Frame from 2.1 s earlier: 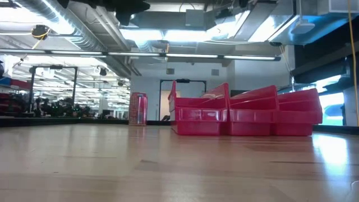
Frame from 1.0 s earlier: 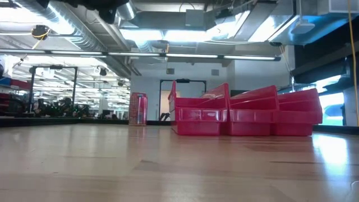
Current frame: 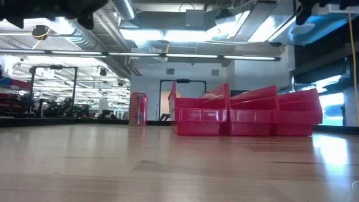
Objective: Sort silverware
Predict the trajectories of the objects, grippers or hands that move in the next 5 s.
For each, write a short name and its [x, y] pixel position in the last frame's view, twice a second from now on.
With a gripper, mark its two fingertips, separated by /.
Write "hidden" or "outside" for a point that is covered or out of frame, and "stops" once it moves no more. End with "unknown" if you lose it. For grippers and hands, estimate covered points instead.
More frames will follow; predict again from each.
robot's left gripper: [110, 3]/[110, 3] [106, 13]/[106, 13] [103, 15]/[103, 15] [103, 14]/[103, 14] [106, 36]/[106, 36] [107, 53]/[107, 53] [100, 50]/[100, 50] [94, 49]/[94, 49] [90, 47]/[90, 47] stops
robot's right gripper: outside outside outside [291, 5]/[291, 5] [282, 33]/[282, 33] [281, 48]/[281, 48] [280, 48]/[280, 48] [280, 49]/[280, 49] [281, 48]/[281, 48] [281, 58]/[281, 58] [290, 43]/[290, 43]

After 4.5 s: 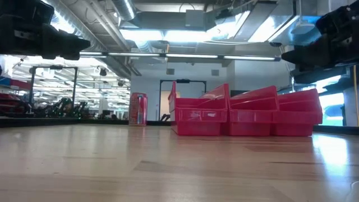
robot's right gripper: [281, 58]/[281, 58] [290, 43]/[290, 43] [293, 45]/[293, 45] [293, 45]/[293, 45] [293, 45]/[293, 45] [290, 48]/[290, 48] stops

